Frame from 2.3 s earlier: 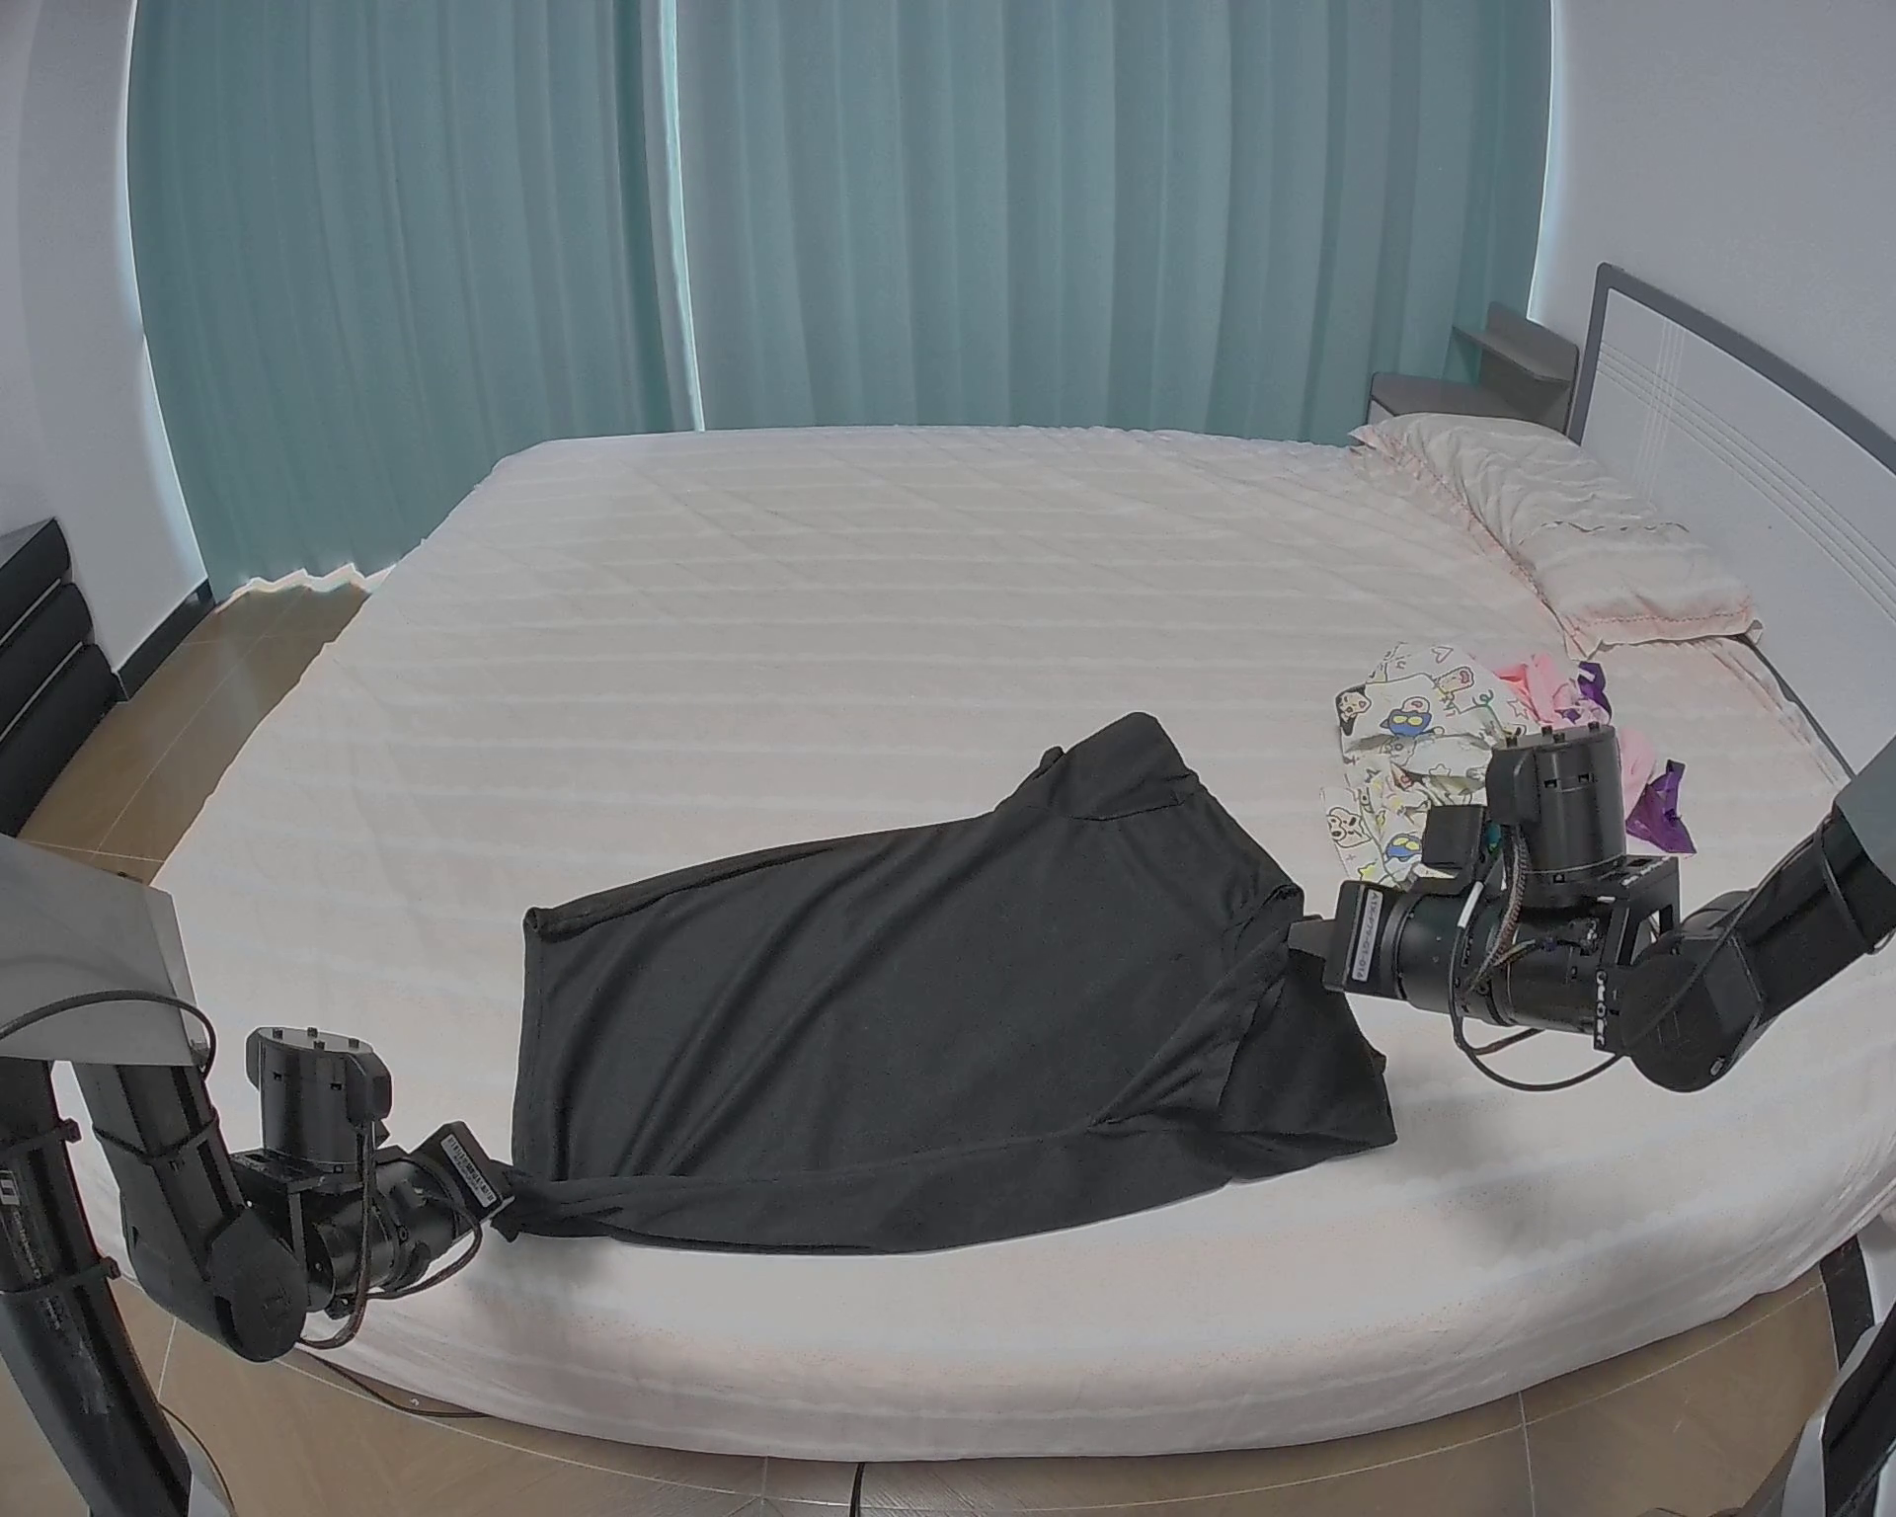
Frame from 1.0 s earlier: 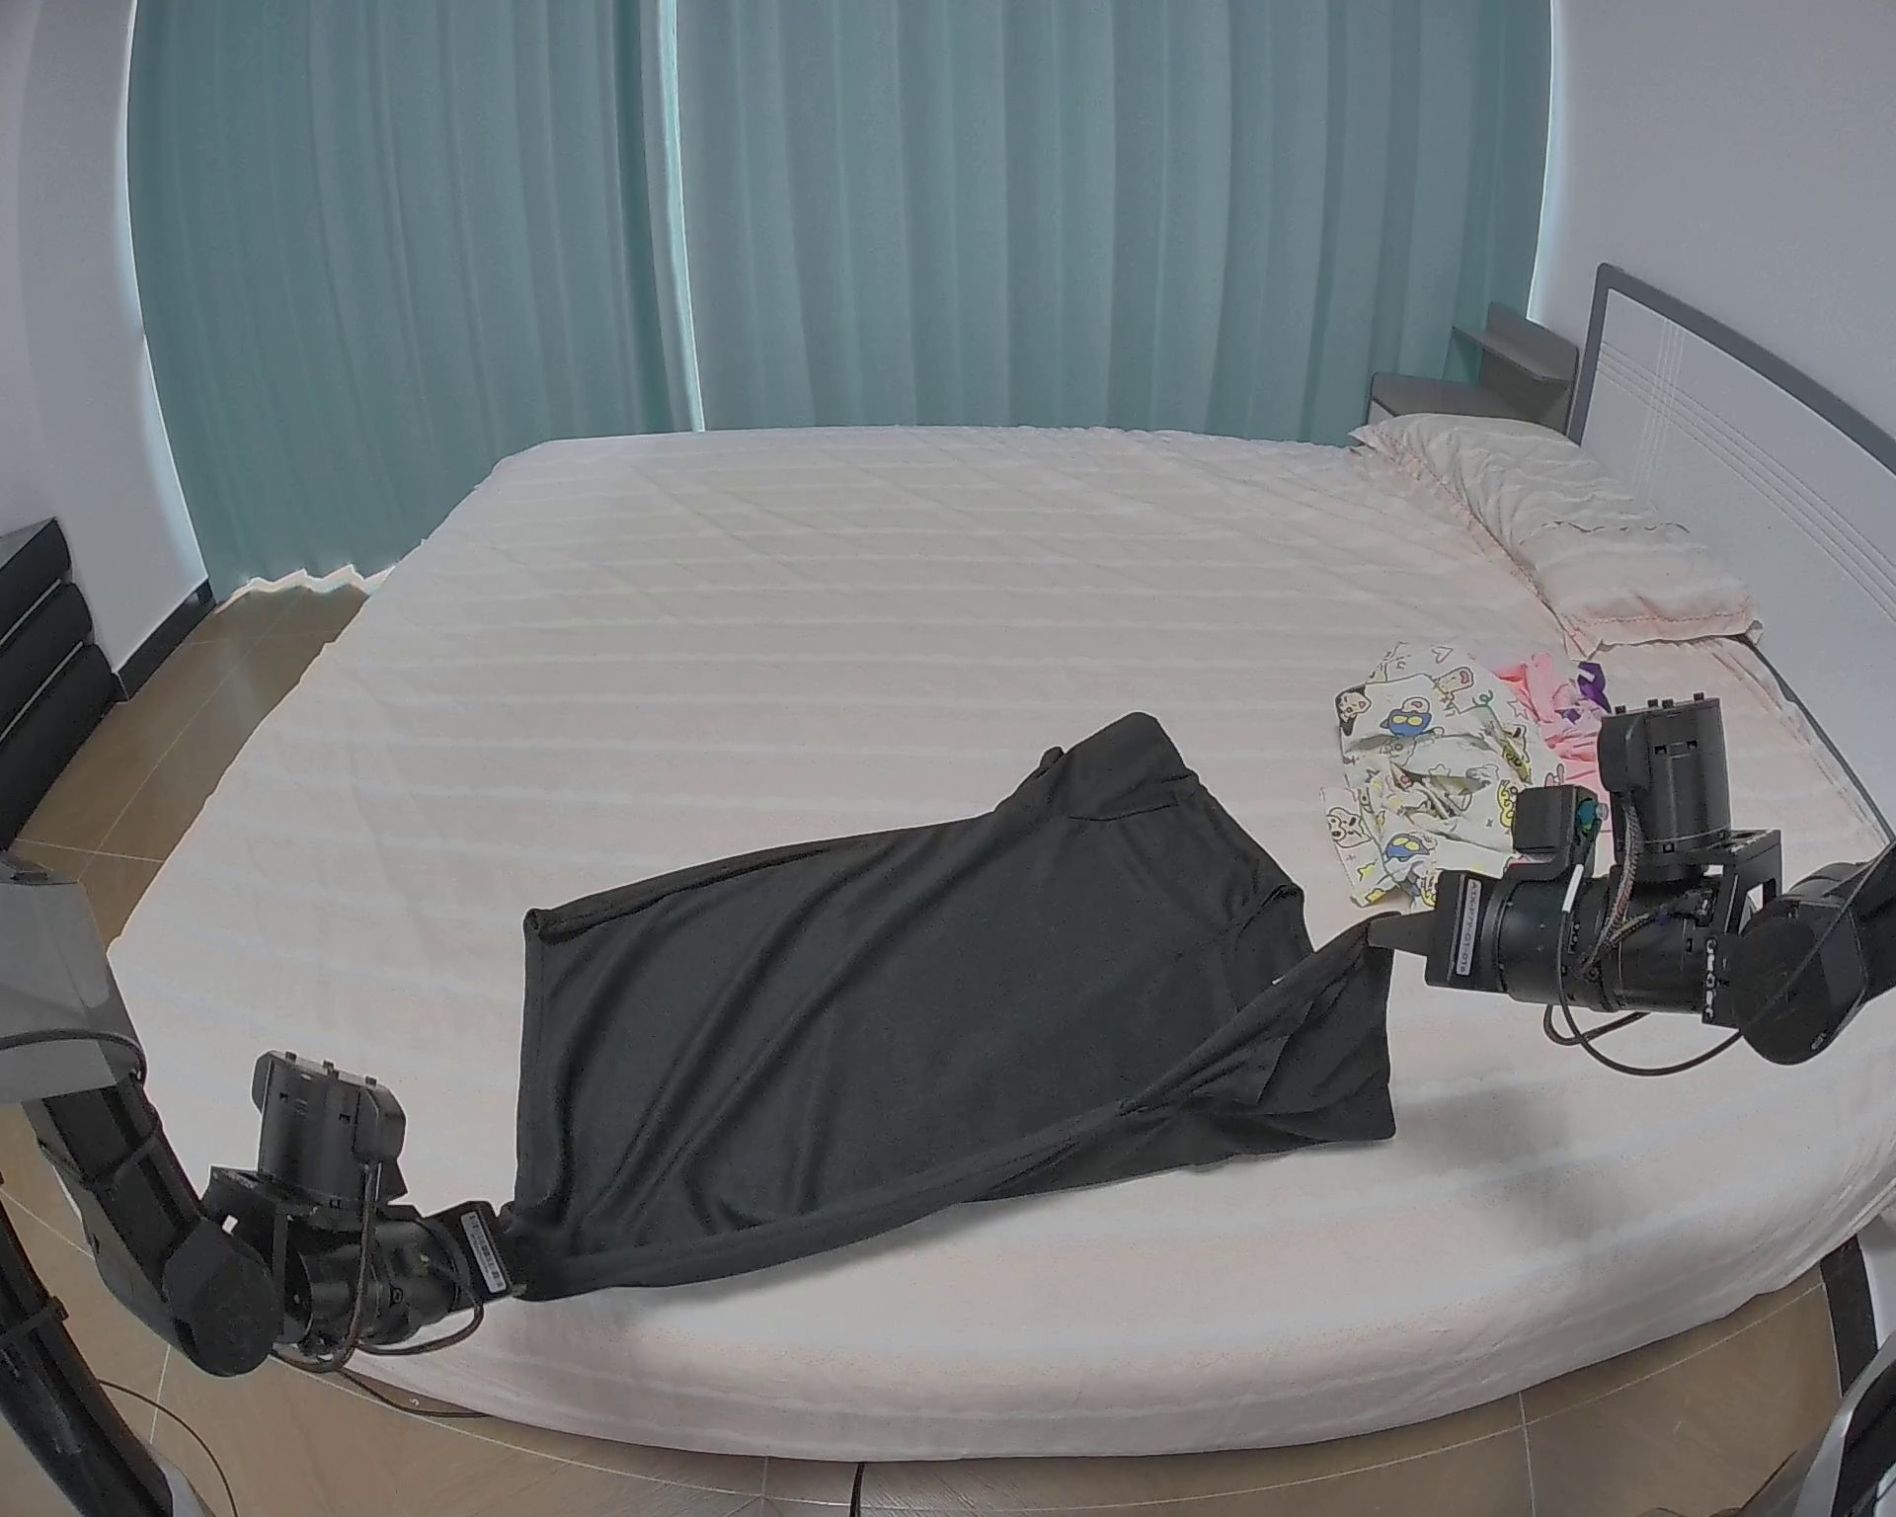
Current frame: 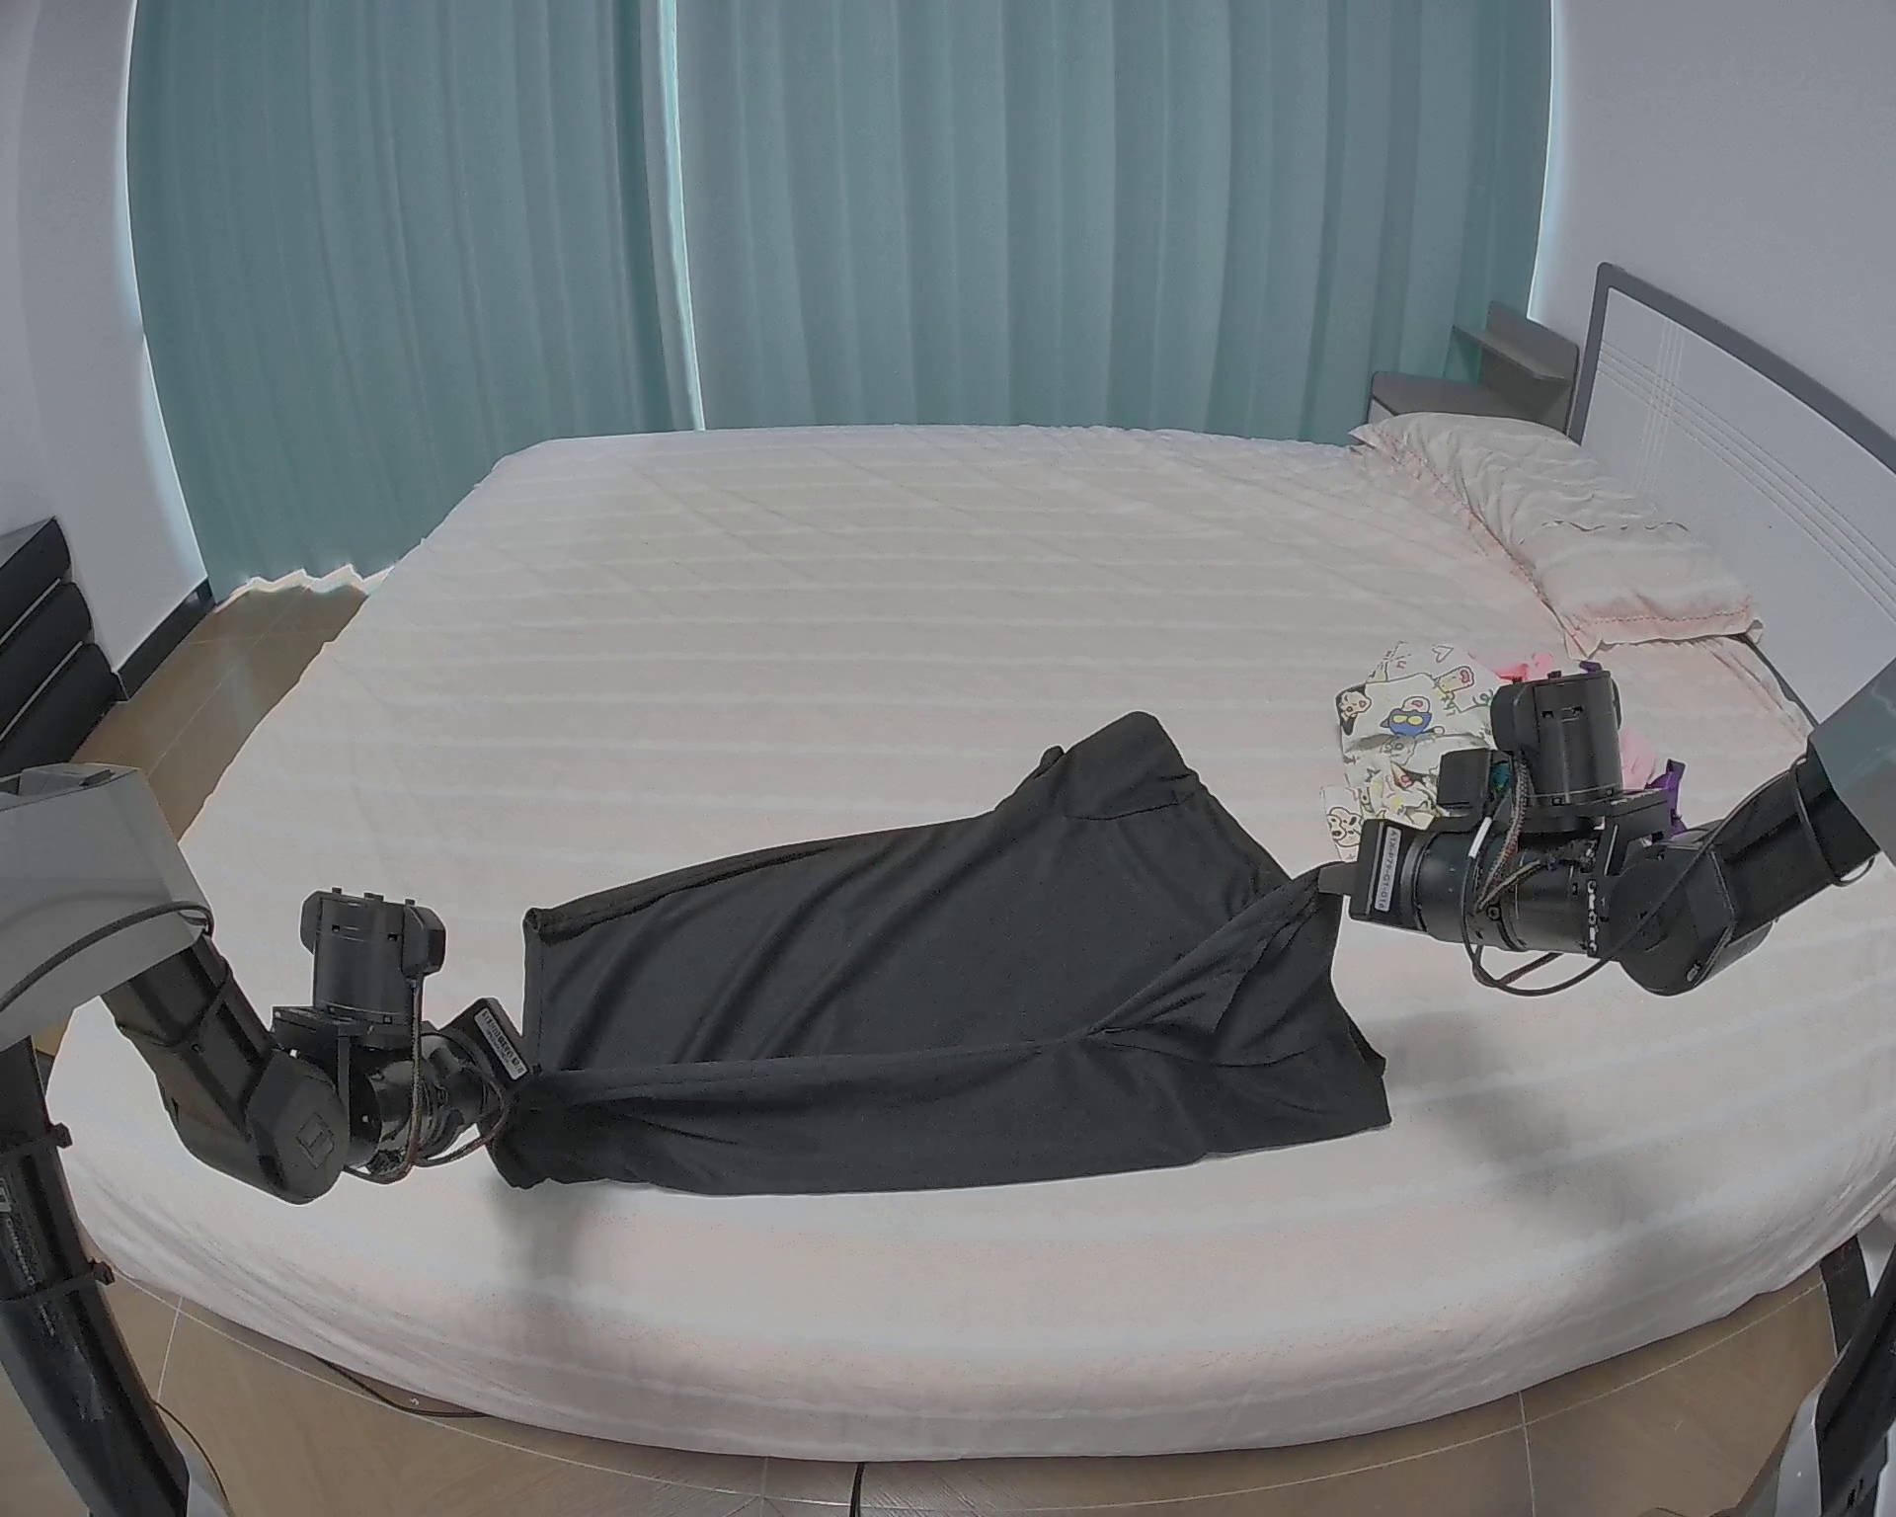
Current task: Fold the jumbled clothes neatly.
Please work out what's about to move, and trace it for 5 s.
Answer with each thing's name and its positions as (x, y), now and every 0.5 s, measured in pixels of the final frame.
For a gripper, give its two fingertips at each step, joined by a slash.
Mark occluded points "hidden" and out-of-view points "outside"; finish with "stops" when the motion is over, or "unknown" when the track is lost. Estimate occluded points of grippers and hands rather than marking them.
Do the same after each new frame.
robot's left gripper: (501, 1071)/(507, 1066) (515, 1062)/(521, 1057) (508, 1072)/(552, 1038) (435, 1092)/(522, 1014) (459, 1189)/(538, 1100) (466, 1209)/(544, 1121) stops
robot's right gripper: (1325, 878)/(1331, 879) (1319, 878)/(1325, 880) (1306, 895)/(1312, 897) (1312, 926)/(1317, 928) (1340, 1035)/(1346, 1037) (1293, 1091)/(1406, 1107) (1256, 1048)/(1363, 1082) (1228, 1036)/(1328, 1070) (1282, 1044)/(1287, 1046) (1255, 1032)/(1318, 1057) (1227, 992)/(1319, 1038)

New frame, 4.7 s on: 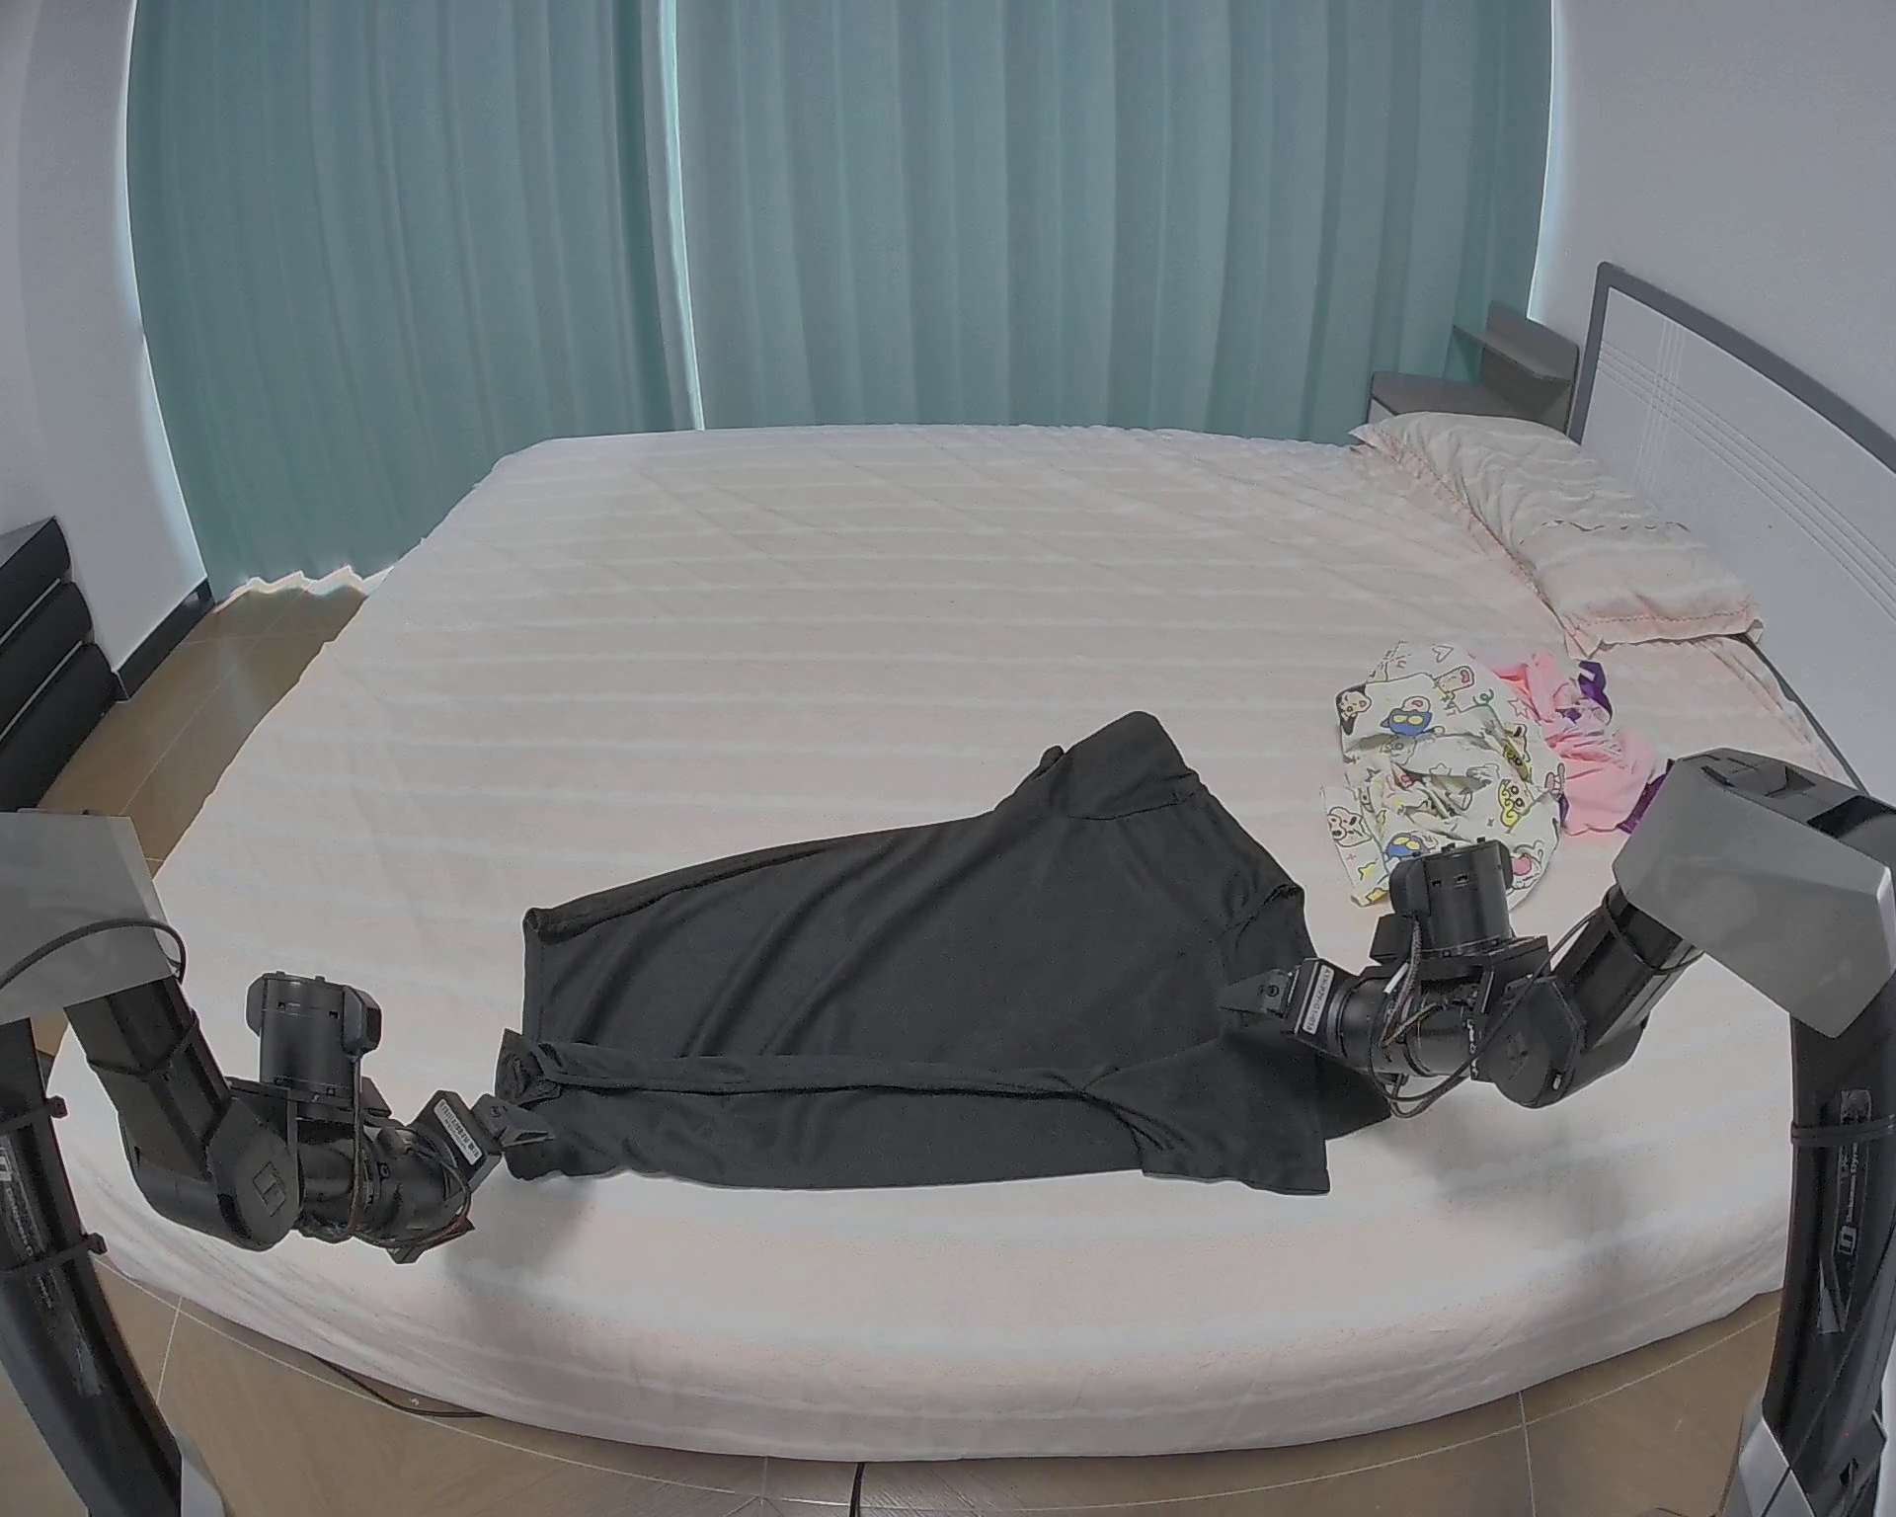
black T-shirt: (954, 995) (954, 993) (953, 992) (951, 990) (951, 993) (951, 1010) (951, 1070) (951, 1070) (951, 1020) (951, 990) (951, 990)
robot's right gripper: (1229, 998)/(1323, 1042) (1233, 1000)/(1305, 1037) (1285, 989)/(1290, 992) (1274, 962)/(1296, 974) (1278, 948)/(1364, 1004) (1347, 985)/(1419, 1070) (1349, 1084)/(1424, 1159) (1327, 1132)/(1408, 1202) (1302, 1107)/(1379, 1180) (1284, 1061)/(1358, 1134) (1282, 1056)/(1345, 1107)

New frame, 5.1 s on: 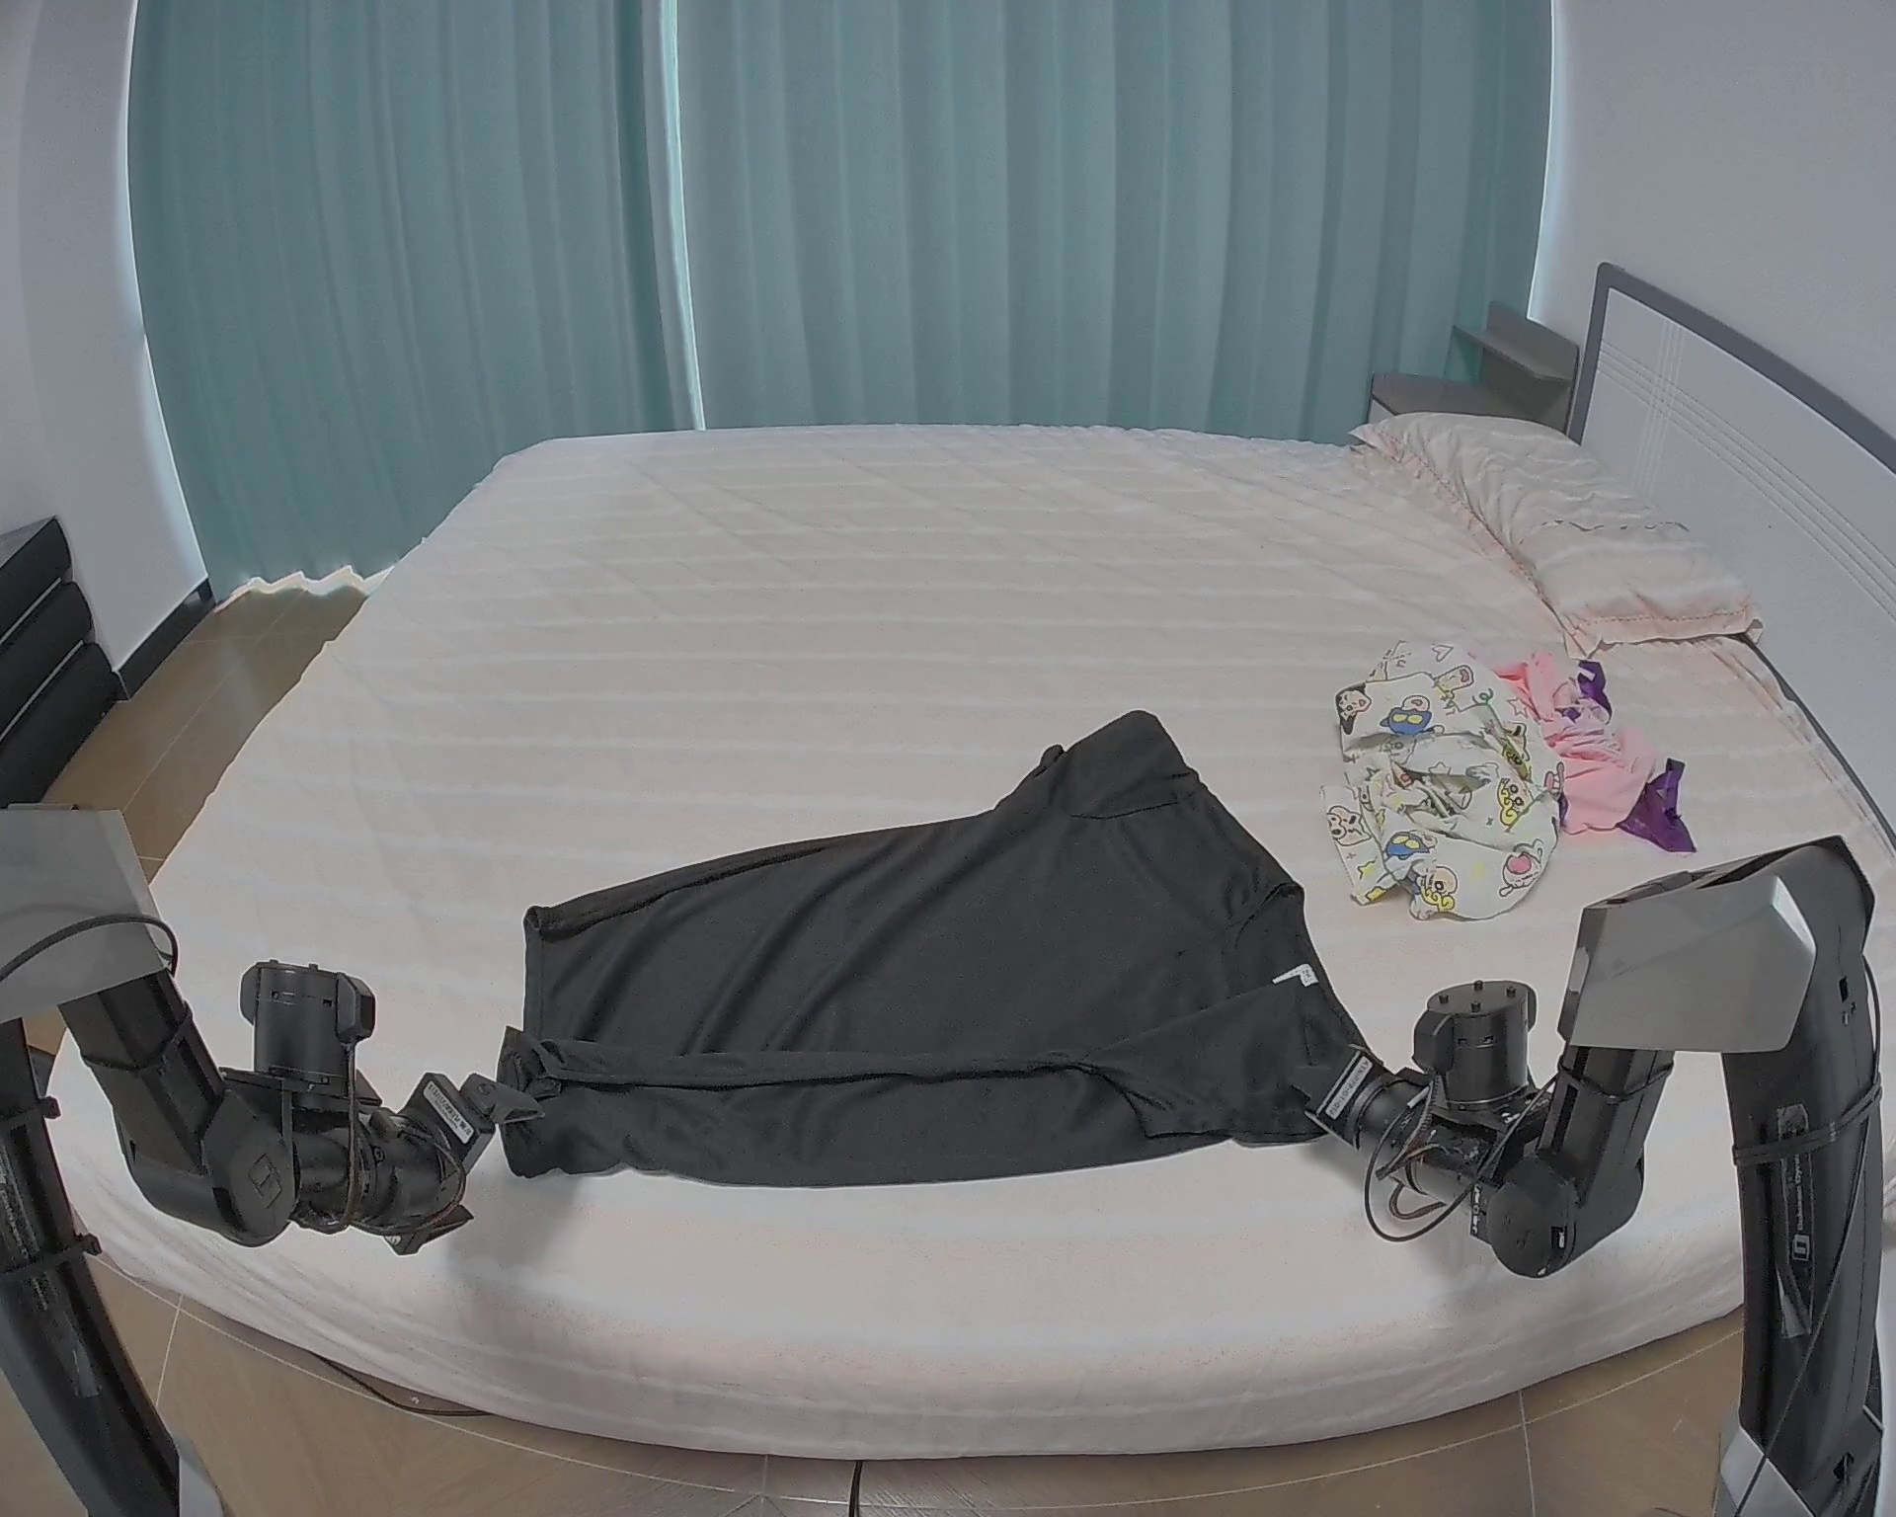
black T-shirt: (951, 990) (951, 987) (954, 987) (954, 987) (946, 1011) (936, 1042) (927, 1067) stops
robot's left gripper: (465, 1211)/(534, 1111) (485, 1202)/(557, 1106) (519, 1187)/(602, 1102) (552, 1158)/(585, 1127) (546, 1162)/(552, 1157) (509, 1213)/(516, 1210) (464, 1251)/(537, 1221) (405, 1213)/(510, 1157) (441, 1155)/(527, 1084) (478, 1109)/(559, 1043) (519, 1110)/(552, 1086)
robot's right gripper: (1299, 1072)/(1331, 1097) (1329, 1066)/(1334, 1069) (1353, 1060)/(1357, 1064) (1357, 1063)/(1361, 1067) (1362, 1100)/(1366, 1104) (1354, 1159)/(1359, 1161) (1332, 1223)/(1357, 1228) (1335, 1160)/(1434, 1185) (1341, 1105)/(1431, 1138) (1318, 1141)/(1410, 1171) (1312, 1153)/(1405, 1182)

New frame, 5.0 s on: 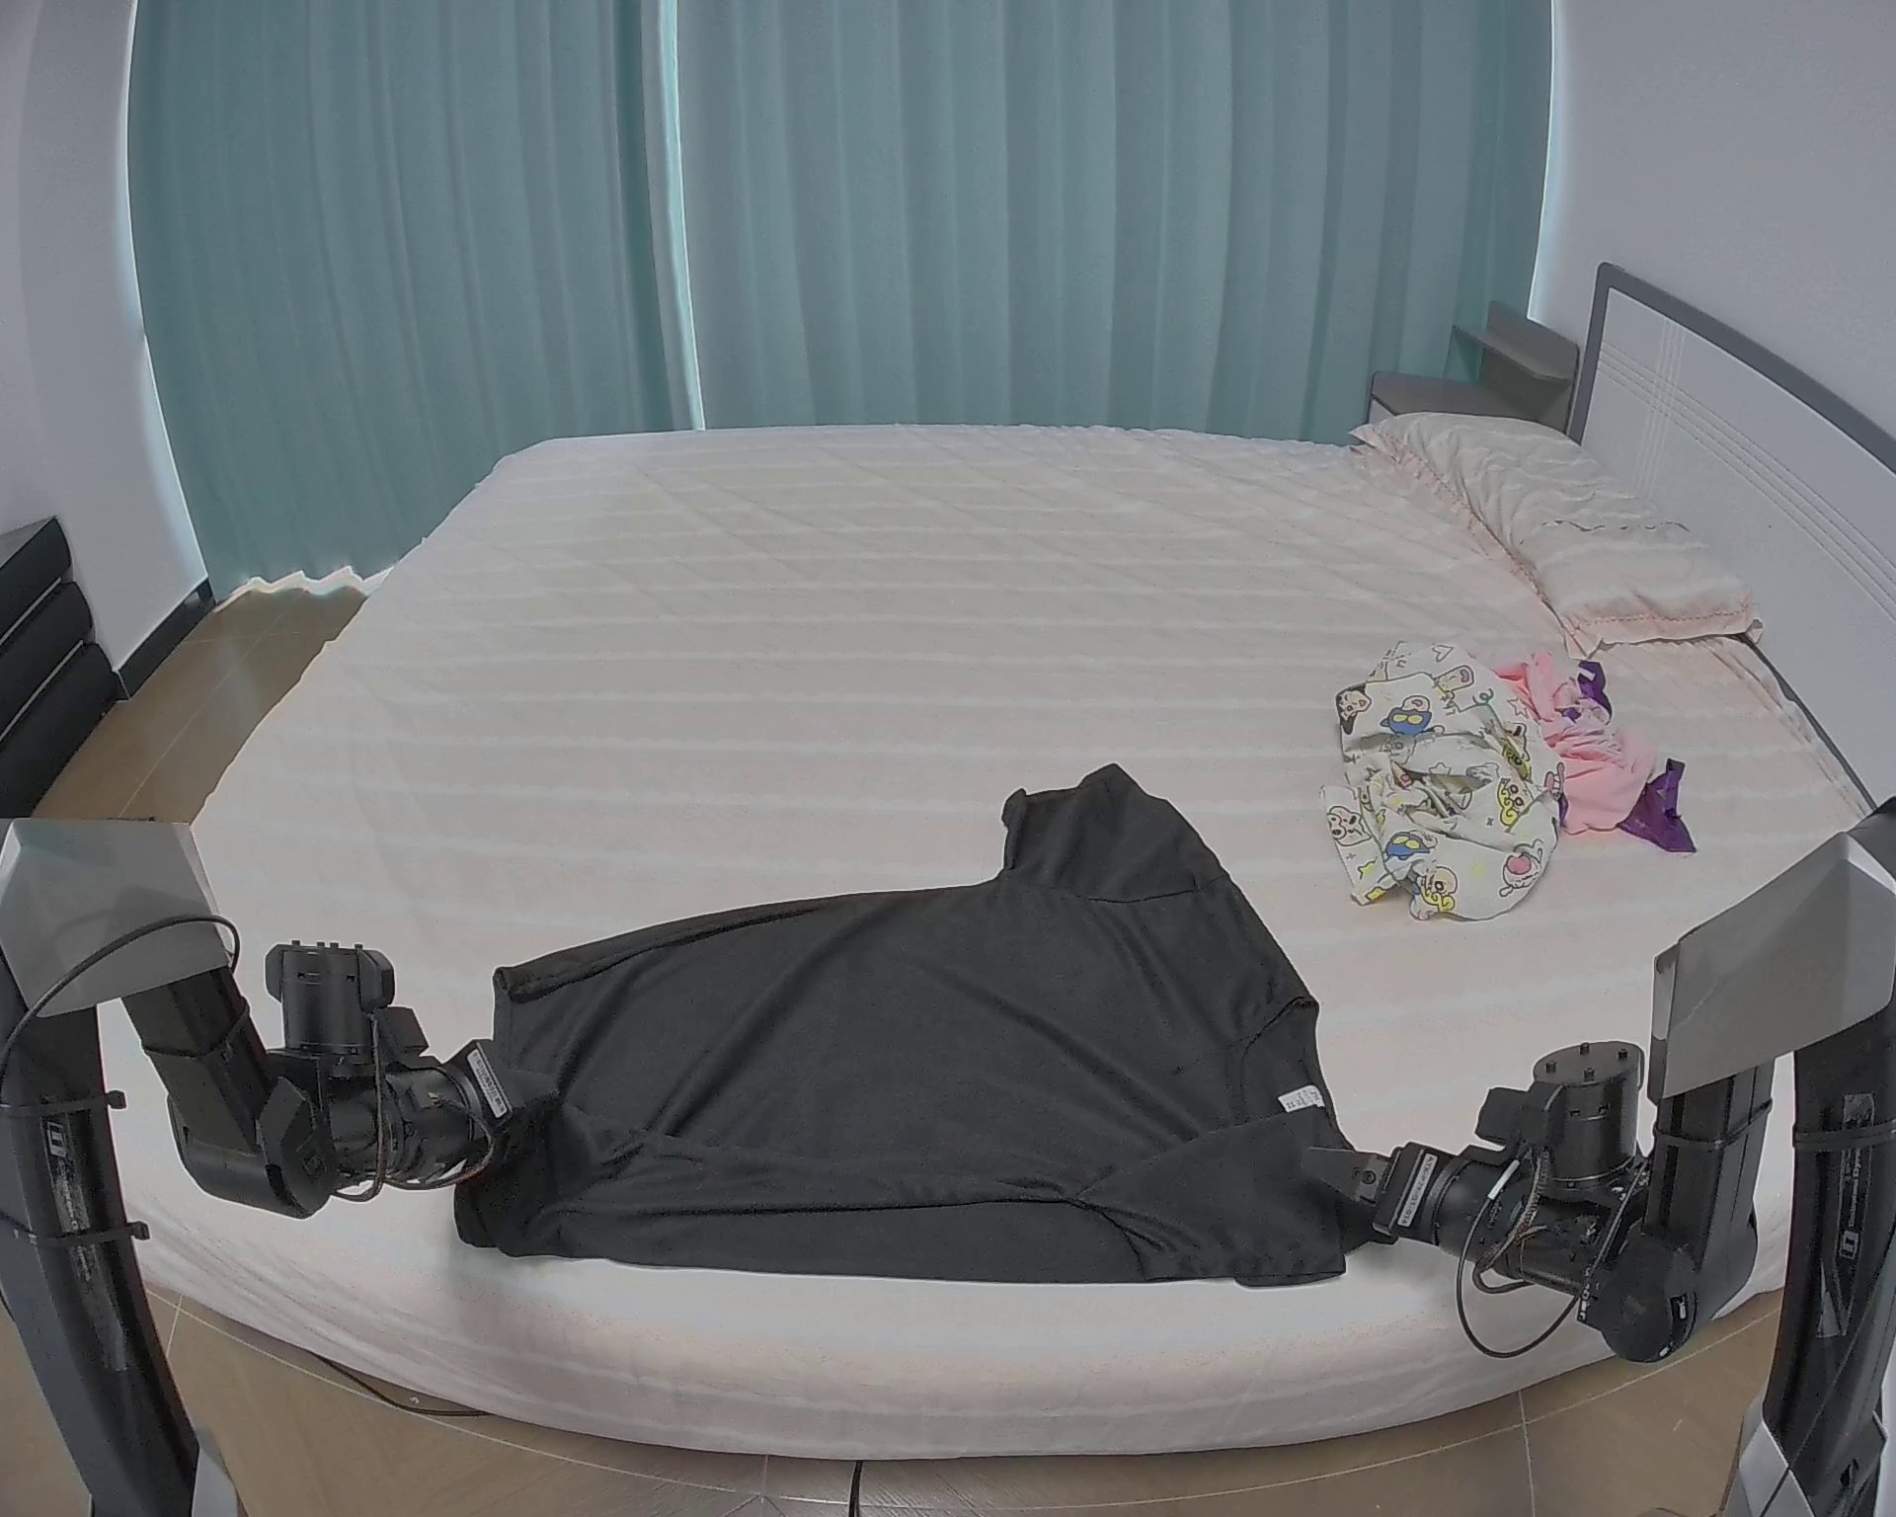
robot's left gripper: (519, 1110)/(552, 1086) (508, 1114)/(513, 1111) (471, 1121)/(476, 1117) (458, 1105)/(463, 1101) (454, 1098)/(458, 1094) (448, 1093)/(453, 1089) (428, 1085)/(433, 1082) (413, 1117)/(417, 1114) (394, 1165)/(399, 1161) (379, 1217)/(384, 1213) (360, 1270)/(365, 1267)
robot's right gripper: (1312, 1153)/(1405, 1182) (1293, 1086)/(1383, 1114) (1242, 1088)/(1339, 1092) (1237, 1094)/(1333, 1095) (1226, 1097)/(1321, 1094) (1278, 1104)/(1284, 1104) (1290, 1075)/(1296, 1075) (1305, 1034)/(1311, 1034) (1323, 1022)/(1328, 1023) (1351, 1056)/(1357, 1056) (1355, 1096)/(1360, 1096)

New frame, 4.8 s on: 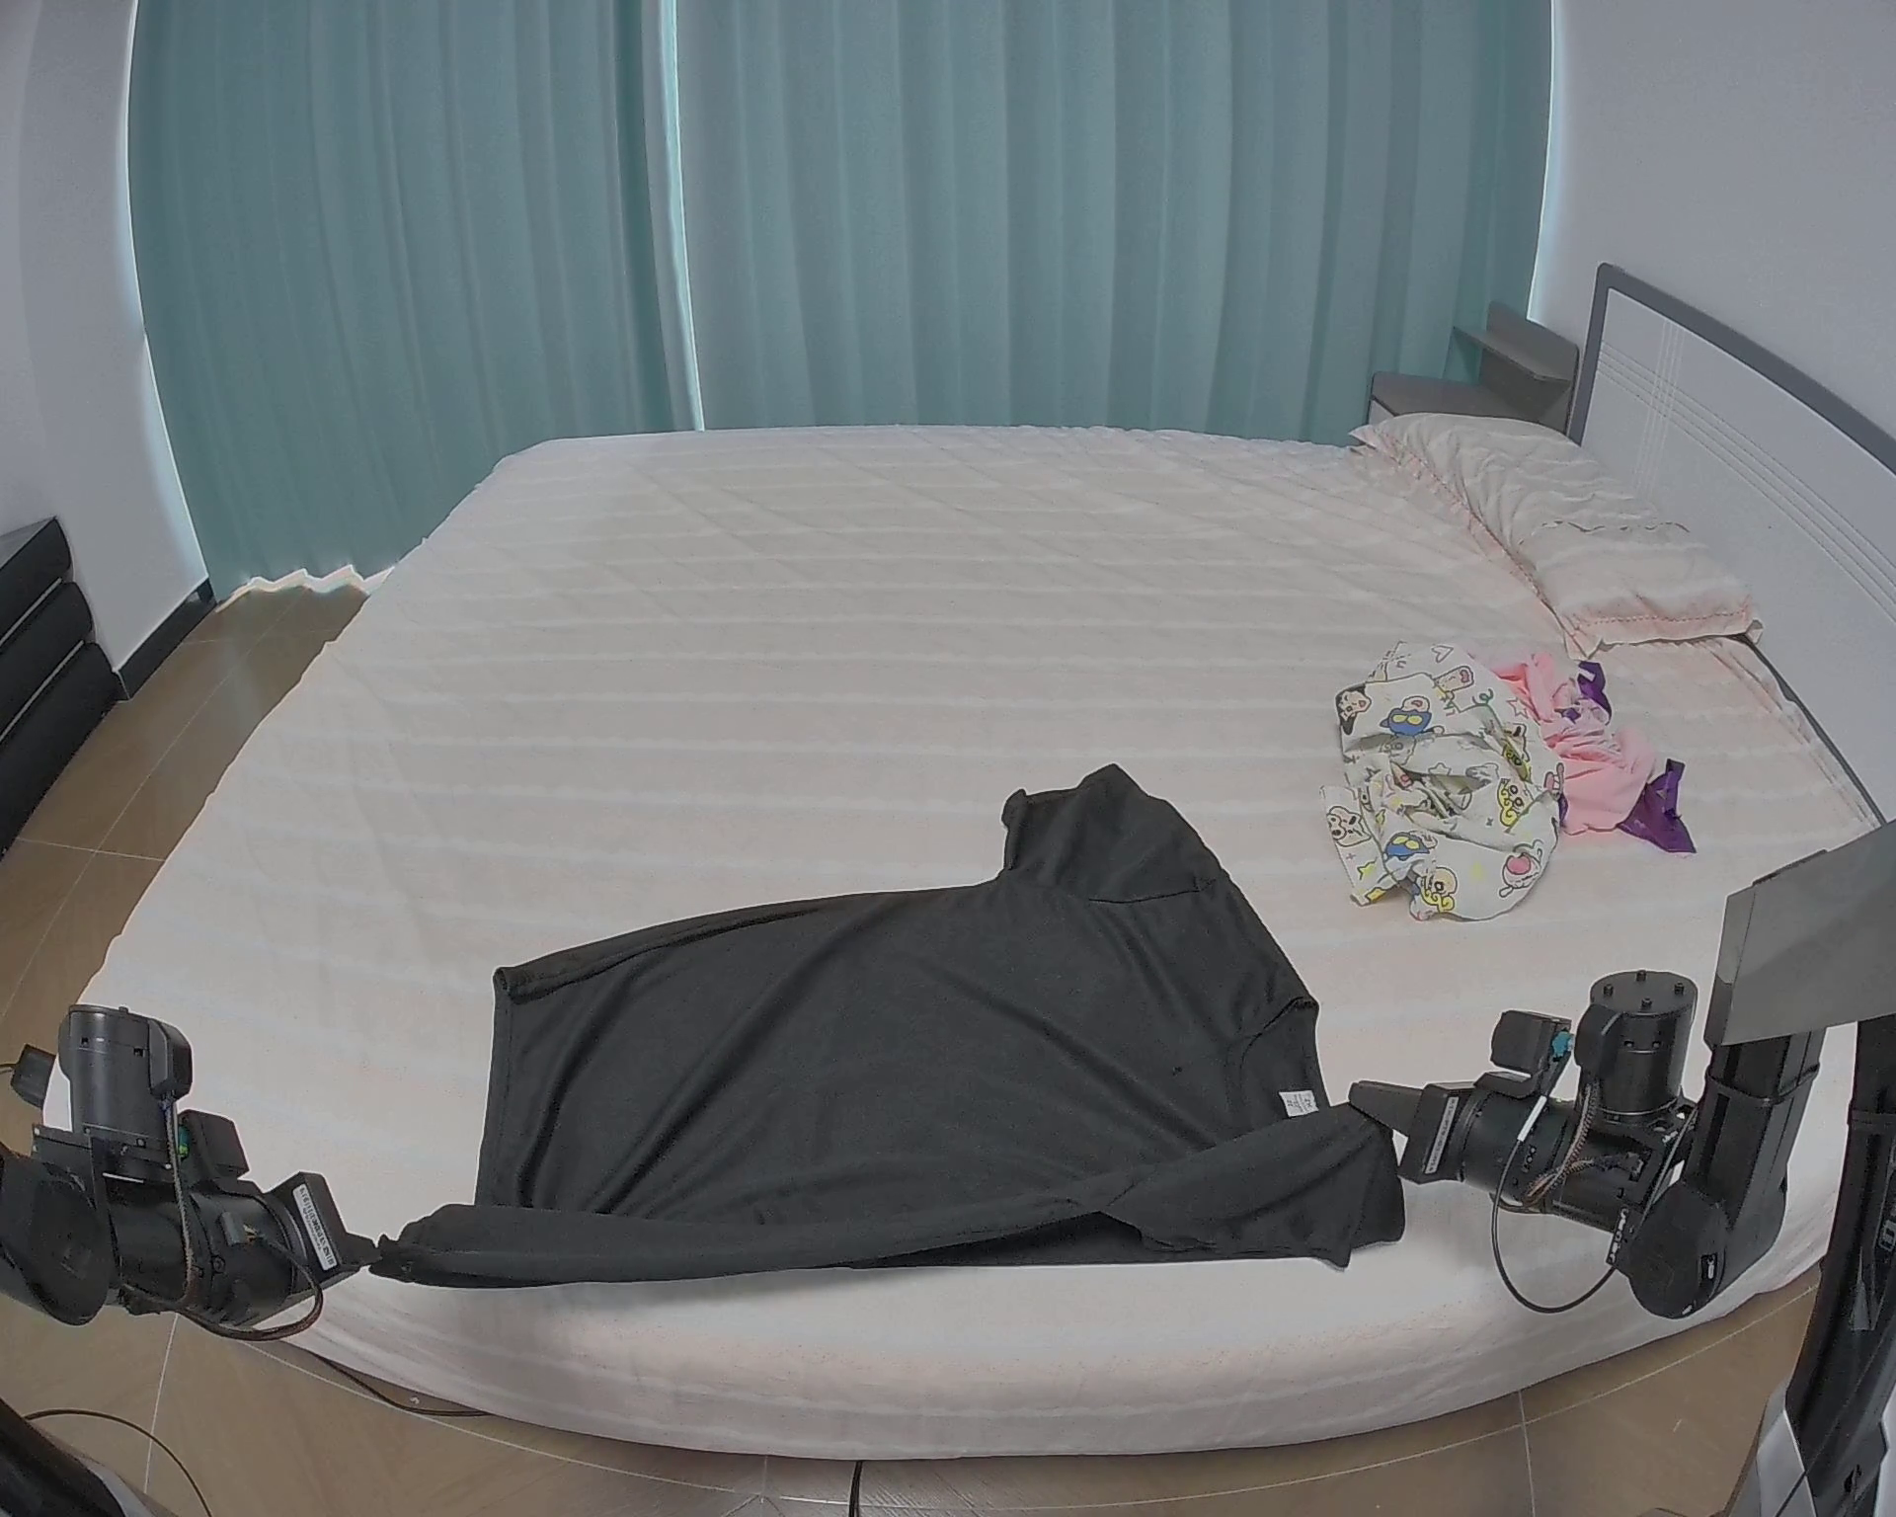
robot's left gripper: (368, 1254)/(374, 1250) (357, 1262)/(363, 1260) (396, 1277)/(416, 1271) (397, 1288)/(503, 1275) (459, 1268)/(571, 1254) (464, 1266)/(577, 1253) (503, 1242)/(509, 1240) (488, 1128)/(494, 1125) (461, 1093)/(540, 1035) (469, 1197)/(563, 1158) (490, 1235)/(591, 1212)
robot's right gripper: (1357, 1087)/(1362, 1087) (1356, 1054)/(1361, 1054) (1332, 1023)/(1337, 1023) (1322, 1004)/(1327, 1004) (1321, 1008)/(1326, 1008) (1321, 1008)/(1326, 1009) (1321, 1009)/(1326, 1010) (1329, 983)/(1333, 984) (1323, 986)/(1328, 986) (1321, 996)/(1326, 997) (1320, 1001)/(1324, 1002)

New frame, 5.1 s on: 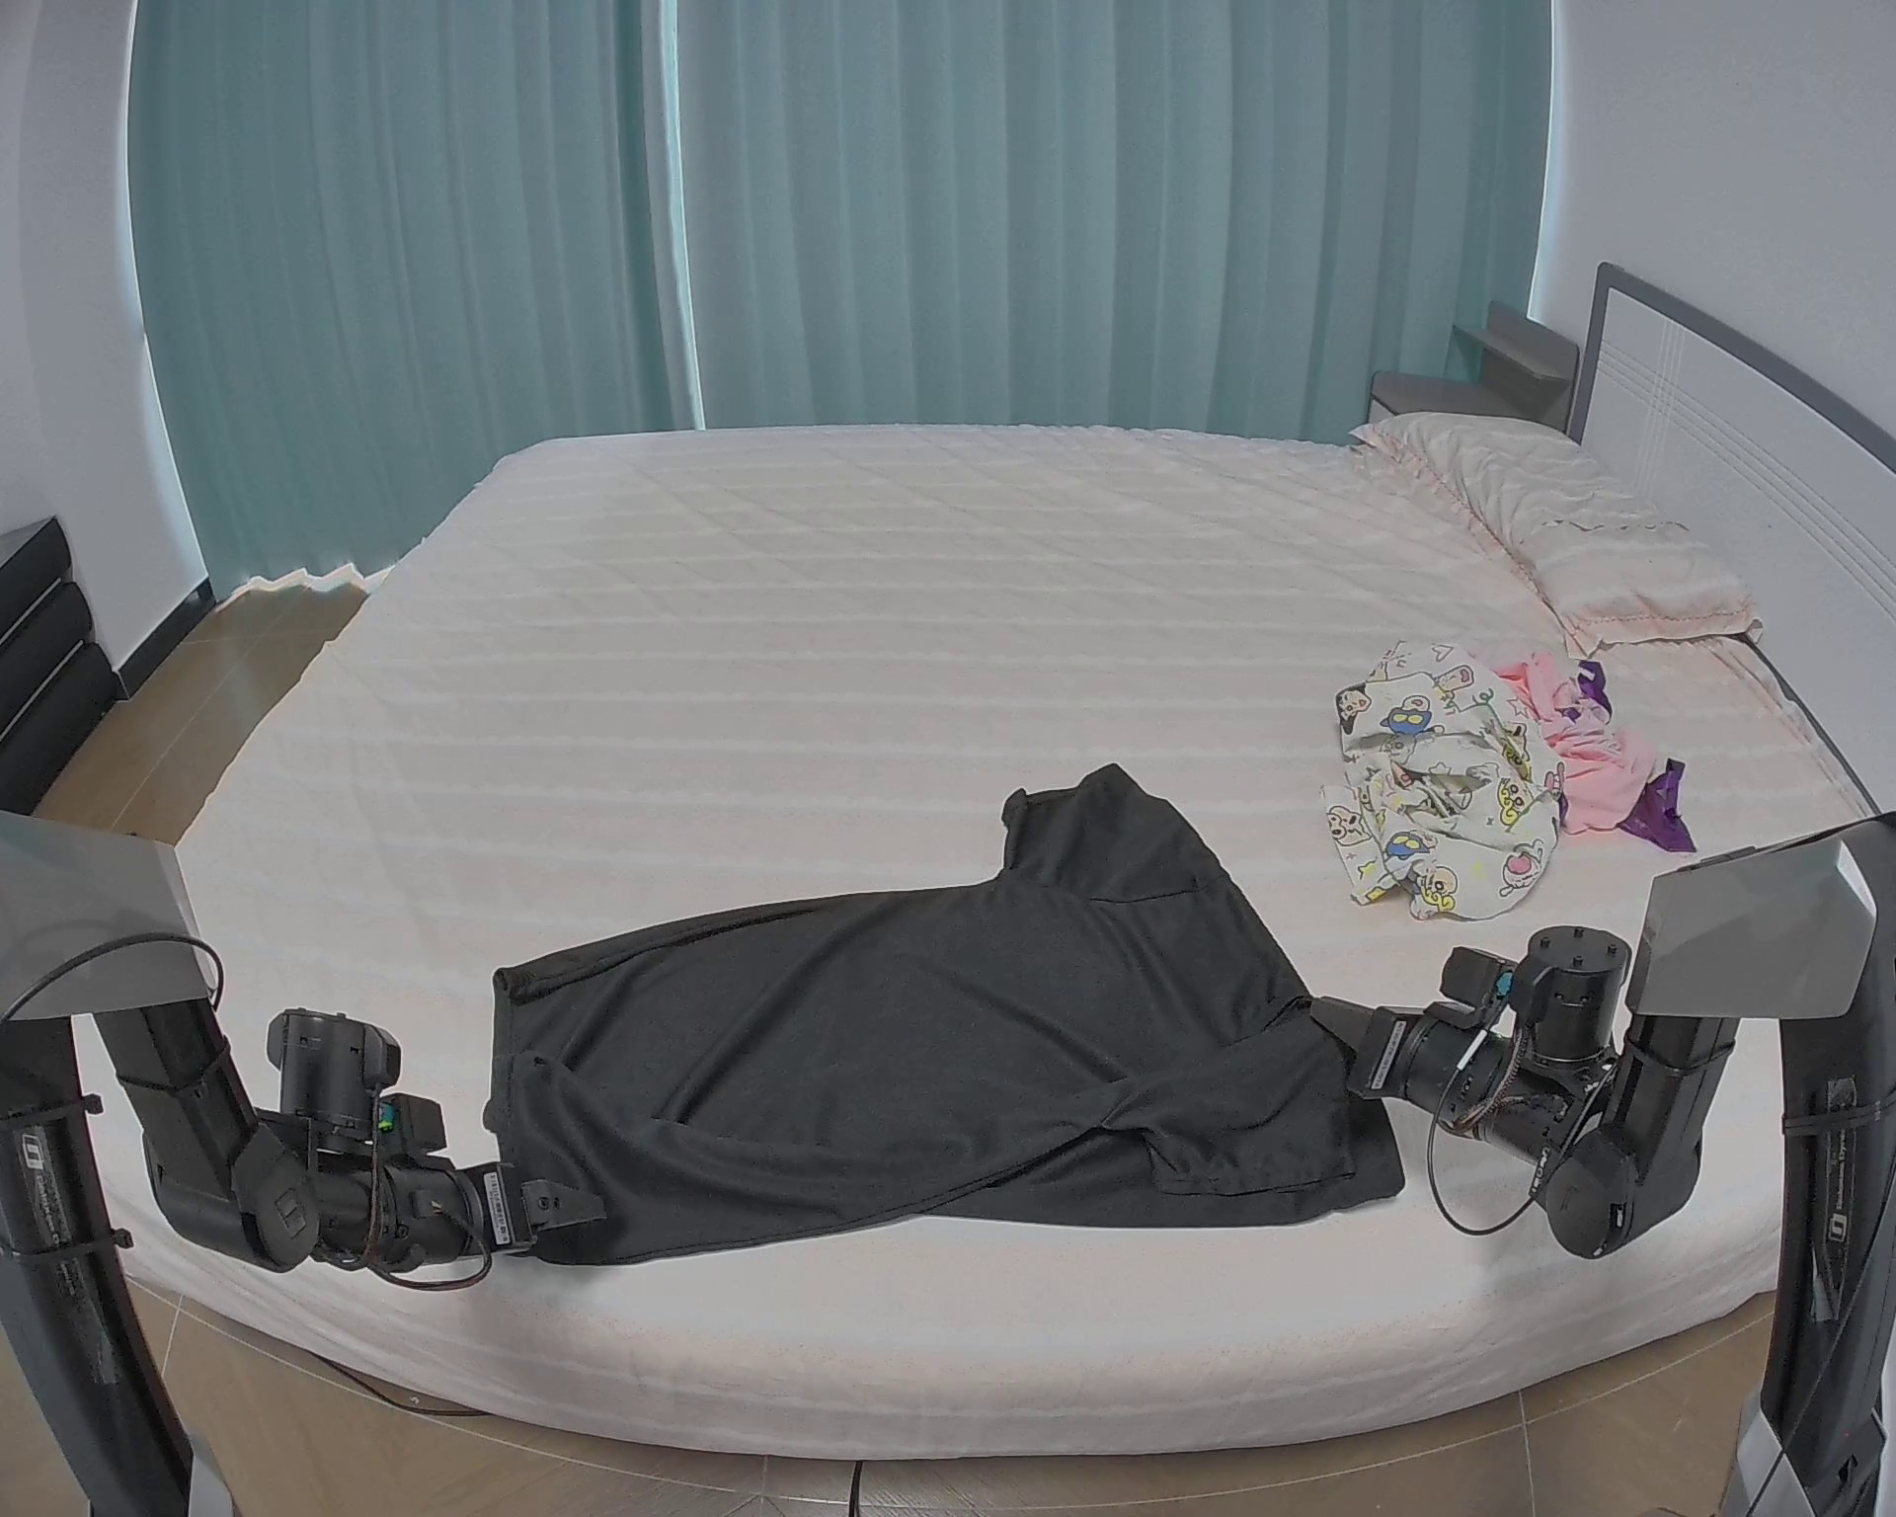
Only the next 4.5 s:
black T-shirt: (930, 1046) (927, 1046) (918, 1052) (895, 1078) (915, 1060) (927, 1046) (927, 1044) (925, 1046) (926, 1063) (927, 1084)
robot's left gripper: (492, 1230)/(595, 1209) (526, 1253)/(532, 1252) (478, 1279)/(484, 1278) (449, 1389)/(456, 1389) (429, 1316)/(437, 1315) (429, 1196)/(435, 1192) (442, 1113)/(448, 1108) (406, 1159)/(412, 1155) (386, 1215)/(393, 1212) (370, 1248)/(376, 1245)
robot's right gripper: (1319, 1003)/(1324, 1003) (1320, 1006)/(1325, 1007) (1331, 1010)/(1335, 1010) (1343, 1018)/(1348, 1019) (1351, 1018)/(1357, 1019) (1334, 936)/(1338, 937) (1330, 943)/(1335, 944) (1363, 1027)/(1368, 1028) (1415, 1129)/(1419, 1129) (1429, 1146)/(1433, 1145)

